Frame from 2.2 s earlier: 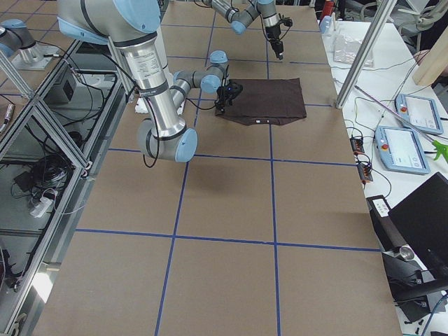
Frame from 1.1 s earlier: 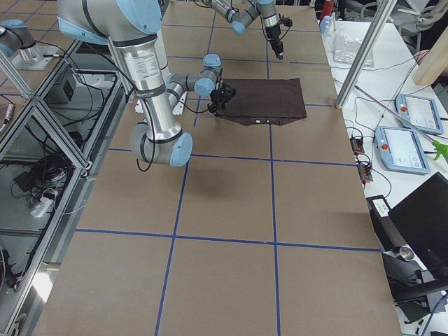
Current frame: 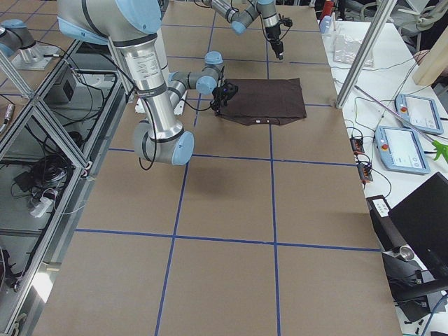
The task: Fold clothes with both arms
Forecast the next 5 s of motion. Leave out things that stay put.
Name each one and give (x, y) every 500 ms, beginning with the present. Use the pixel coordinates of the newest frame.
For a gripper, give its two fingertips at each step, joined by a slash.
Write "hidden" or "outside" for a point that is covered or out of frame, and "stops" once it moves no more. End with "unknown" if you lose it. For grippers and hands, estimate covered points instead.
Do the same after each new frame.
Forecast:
robot's left gripper: (278, 58)/(281, 60) (278, 58)/(281, 60) (278, 58)/(281, 60) (278, 58)/(280, 60) (278, 58)/(281, 60) (277, 58)/(280, 60) (263, 60)/(266, 61) (240, 67)/(244, 69) (228, 75)/(231, 77) (222, 78)/(225, 80) (219, 78)/(222, 81)
robot's right gripper: (225, 106)/(219, 113) (226, 106)/(220, 113) (227, 109)/(220, 115) (226, 110)/(220, 117) (223, 113)/(222, 114) (223, 110)/(223, 110) (223, 106)/(222, 107) stops

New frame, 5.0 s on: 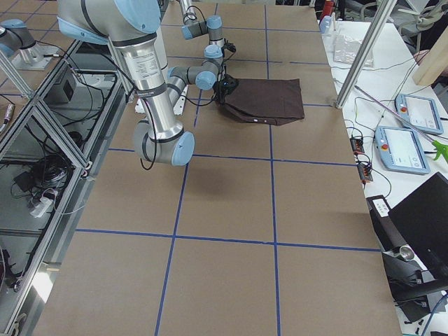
dark brown shirt: (260, 100) (260, 100) (260, 100) (252, 100) (249, 101) (251, 102) (255, 103) (257, 104) stops
robot's left gripper: (219, 78)/(222, 80) (217, 79)/(220, 81) (218, 79)/(218, 79) (213, 71)/(213, 71) (212, 58)/(212, 58) (237, 58)/(237, 58) (259, 66)/(260, 66) (285, 67)/(288, 69) (282, 56)/(286, 59) (282, 30)/(280, 35) (278, 5)/(274, 11)
robot's right gripper: (223, 104)/(222, 104) (223, 104)/(222, 104) (223, 104)/(222, 105) (216, 98)/(215, 98) (217, 89)/(217, 90) (241, 89)/(240, 90) (264, 98)/(263, 99) (293, 102)/(287, 111) (300, 104)/(291, 116) (303, 135)/(299, 152) (299, 166)/(299, 186)

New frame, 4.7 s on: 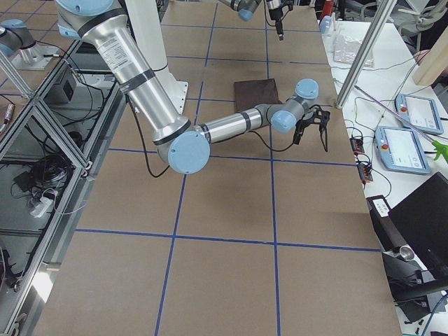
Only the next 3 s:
robot's left gripper: (282, 19)/(279, 25) outside/(271, 5) outside outside outside stops
robot's right gripper: (305, 147)/(302, 164) (292, 178)/(293, 198) (285, 190)/(287, 211) (278, 191)/(280, 212) (273, 190)/(275, 211) (270, 188)/(271, 209) (267, 188)/(270, 210)

